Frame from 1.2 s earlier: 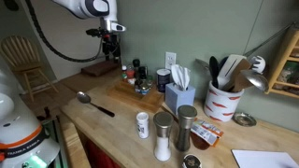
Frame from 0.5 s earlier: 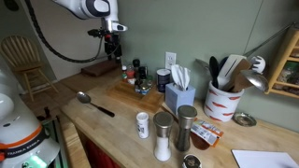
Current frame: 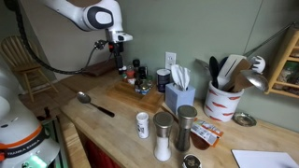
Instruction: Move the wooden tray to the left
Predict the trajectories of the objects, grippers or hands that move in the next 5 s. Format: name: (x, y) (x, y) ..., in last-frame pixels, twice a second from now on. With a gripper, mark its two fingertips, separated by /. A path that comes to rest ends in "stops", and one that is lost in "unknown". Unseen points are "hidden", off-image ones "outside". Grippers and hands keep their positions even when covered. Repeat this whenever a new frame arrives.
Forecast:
wooden tray: (138, 93) (138, 93) (138, 93) (138, 93) (138, 93) (138, 93) (138, 93) (138, 93) (138, 94) (135, 93) (130, 92)
dark blue salt canister: (163, 80) (163, 80) (163, 80) (163, 80) (163, 80) (163, 80) (163, 80) (163, 80) (162, 81) (159, 80) (154, 80)
cluster of spice bottles: (137, 78) (137, 78) (137, 78) (137, 78) (137, 78) (137, 78) (137, 78) (137, 78) (137, 78) (134, 78) (129, 77)
gripper: (121, 74)/(119, 70) (112, 83)/(114, 78) (112, 83)/(115, 77) (113, 88)/(118, 82) (115, 99)/(124, 90) (116, 100)/(125, 91) (118, 100)/(126, 92) (123, 103)/(126, 99) (125, 101)/(126, 100) (121, 101)/(122, 100) (115, 100)/(116, 99)

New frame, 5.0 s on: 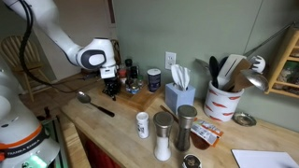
wooden tray: (130, 92) (127, 90) (125, 89) (124, 89) (124, 88) (125, 87) (127, 86) stops
dark blue salt canister: (154, 80) (149, 78) (147, 78) (146, 78) (146, 77) (147, 77) stops
cluster of spice bottles: (129, 77) (125, 76) (124, 76) (123, 75) (123, 75) (124, 74) stops
gripper: (115, 100)/(116, 99) (111, 98)/(112, 97) (109, 97)/(110, 96) (108, 96)/(109, 95) (108, 95)/(109, 95) (109, 94)/(110, 93) (110, 93)/(111, 92) (110, 92)/(111, 91) (110, 92)/(115, 89) (108, 92)/(118, 86) (109, 82)/(116, 77)

